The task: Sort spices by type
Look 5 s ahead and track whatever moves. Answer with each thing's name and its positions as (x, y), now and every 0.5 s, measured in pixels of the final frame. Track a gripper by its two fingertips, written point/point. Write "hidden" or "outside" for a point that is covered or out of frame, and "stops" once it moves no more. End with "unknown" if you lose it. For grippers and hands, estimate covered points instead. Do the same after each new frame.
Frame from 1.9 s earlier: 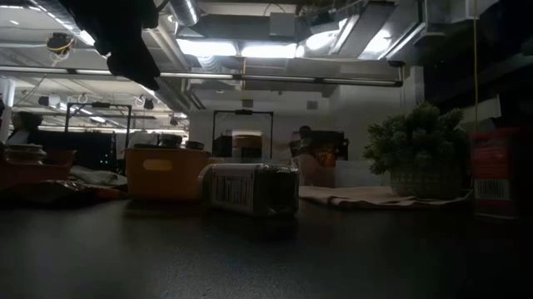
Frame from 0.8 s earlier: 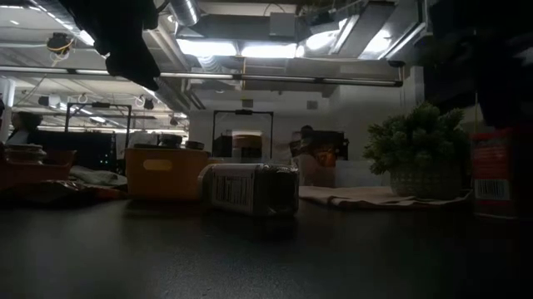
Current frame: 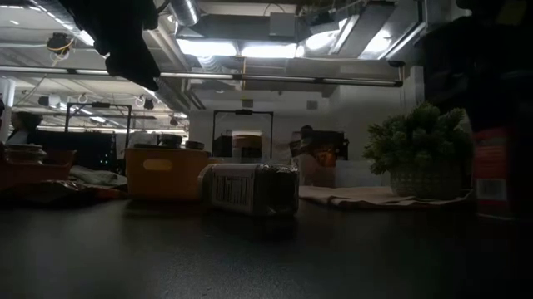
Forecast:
red spice tin with barcode: (500, 173) (426, 119) (285, 95) (243, 104) (225, 121) (208, 139) (206, 143) (206, 144) (203, 149) (200, 155) (197, 160)
yellow plastic basket: (167, 174) (167, 174) (167, 174) (167, 174) (167, 174) (167, 174) (167, 174) (167, 174) (172, 174) (176, 174) (181, 174)
robot's left gripper: (157, 89)/(158, 77) (157, 89)/(159, 77) (158, 88)/(160, 76) (175, 107)/(180, 97) (174, 126)/(181, 119) (169, 142)/(178, 138) (164, 147)/(173, 144) (165, 146)/(174, 144) (166, 146)/(175, 143) (165, 137)/(174, 132) (162, 102)/(167, 91)
robot's right gripper: outside/(492, 161) (425, 113)/(401, 119) (273, 77)/(273, 83) (221, 103)/(226, 105) (208, 125)/(215, 125) (206, 125)/(213, 124) (205, 134)/(213, 131) (203, 132)/(212, 130) (200, 128)/(211, 126) (205, 112)/(216, 112) (296, 65)/(297, 78)

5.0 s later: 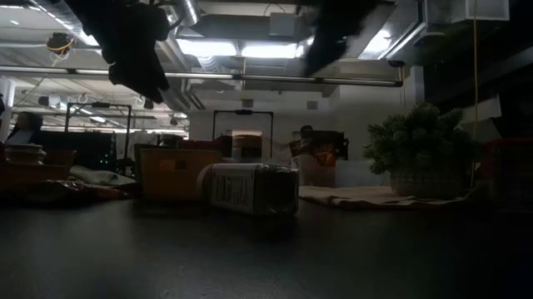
red spice tin: (511, 174) (511, 174) (511, 174) (511, 174) (511, 174) (512, 170) (387, 87) (277, 79) (217, 112) (205, 126) (205, 133)
robot's left gripper: (162, 102)/(167, 91) (161, 101)/(165, 88) (160, 100)/(165, 87) (160, 100)/(166, 87) (160, 100)/(166, 87) (160, 100)/(166, 87) (160, 100)/(166, 87) (159, 101)/(166, 87) (158, 116)/(169, 104) (155, 140)/(168, 132) (155, 151)/(169, 145)
robot's right gripper: (296, 65)/(297, 78) (488, 83)/(463, 90) outside/(518, 130) outside/(527, 156) outside/(506, 164) outside/(523, 164) (441, 68)/(421, 90) (272, 49)/(272, 59) (213, 106)/(219, 107) (211, 117)/(216, 115) (211, 117)/(216, 115)

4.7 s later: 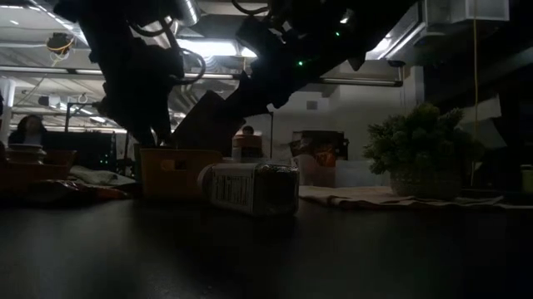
red spice tin: (206, 128) (205, 137) (204, 146) (202, 141) (195, 152) stops
orange spice packet: (63, 193) (63, 193) (63, 193) (63, 193) (63, 193) (63, 193) (63, 193) (64, 192) (65, 189) (66, 186) (69, 174)
robot's left gripper: (155, 147)/(168, 141) (155, 151)/(169, 145) (152, 152)/(165, 147) (150, 152)/(163, 148) (149, 152)/(162, 147) (123, 148)/(121, 141) (89, 166)/(80, 159) (87, 180)/(66, 175) (76, 200)/(50, 200) (76, 197)/(66, 197) (79, 179)/(78, 179)
robot's right gripper: (212, 117)/(217, 115) (211, 116)/(216, 115) (207, 128)/(212, 125) (202, 136)/(208, 132) (202, 138)/(211, 132) (206, 111)/(214, 110) (221, 86)/(228, 90) (221, 85)/(229, 90) (225, 68)/(232, 75) (224, 66)/(233, 75) (221, 54)/(230, 76)

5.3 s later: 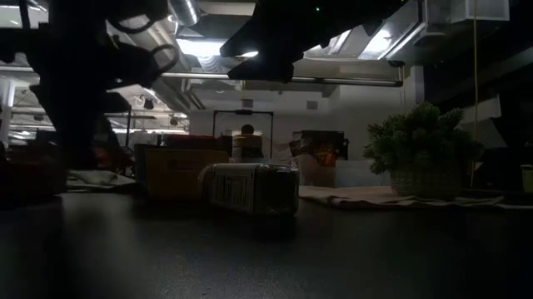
orange spice packet: (72, 158) (127, 112) (197, 77) (204, 73) (212, 68) (224, 68) (254, 84) (284, 99) (321, 117) (326, 139) (324, 152)
robot's left gripper: (80, 159)/(79, 159) (128, 117)/(128, 117) (200, 81)/(200, 81) (223, 63)/(223, 63) (225, 61)/(225, 61) (226, 65)/(226, 64) (227, 70)/(229, 67) (219, 77)/(219, 76) (219, 80)/(219, 79) stops
robot's right gripper: (221, 54)/(230, 76) (221, 53)/(230, 77) (217, 49)/(229, 74) (213, 40)/(226, 64) (220, 52)/(221, 55) (220, 52)/(221, 53) (230, 73)/(230, 73) (267, 85)/(267, 86) (314, 98)/(314, 98) (323, 120)/(323, 120) (317, 125)/(318, 125)

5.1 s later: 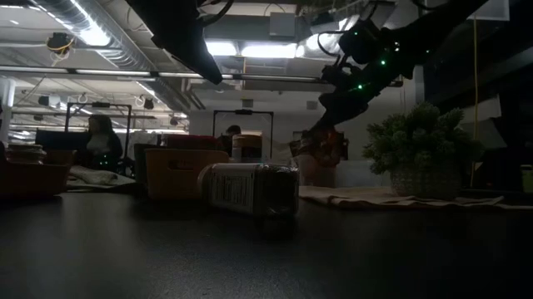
robot's left gripper: (220, 82)/(221, 81) (220, 82)/(221, 81) (220, 82)/(221, 81) (220, 82)/(221, 81) (220, 82)/(221, 81) (219, 83)/(219, 80) (219, 83)/(219, 80) (217, 85)/(221, 78) (213, 80)/(218, 72) (210, 78)/(214, 68) (209, 80)/(213, 70)
robot's right gripper: (319, 127)/(319, 127) (318, 128)/(319, 128) (317, 129)/(317, 129) (315, 130)/(320, 129) (316, 121)/(321, 122) (306, 86)/(306, 96) (298, 48)/(295, 76) (294, 6)/(293, 50) (281, 83)/(291, 115) (241, 154)/(265, 162) (233, 159)/(259, 169)

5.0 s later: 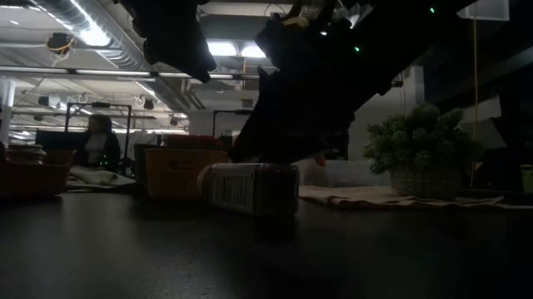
clear spice bottle with white label: (249, 189) (237, 172) (226, 155) (201, 95) (193, 78) (195, 68) (211, 47) (234, 30) (245, 32) (279, 6) (311, 2)
robot's left gripper: (209, 80)/(213, 70) (209, 80)/(213, 70) (199, 74)/(199, 61) (153, 69)/(143, 44) (151, 83)/(144, 60) (125, 84)/(105, 59) (82, 96)/(61, 71) (113, 117)/(99, 100) (143, 119)/(138, 105) (172, 115)/(169, 101) (241, 94)/(244, 67)
robot's right gripper: (233, 159)/(259, 169) (244, 202)/(266, 203) (242, 190)/(258, 193) (204, 89)/(218, 105) (206, 82)/(219, 98) (205, 74)/(218, 91) (220, 46)/(230, 66) (244, 26)/(250, 48) (248, 29)/(253, 50) outside/(285, 16) outside/(323, 0)

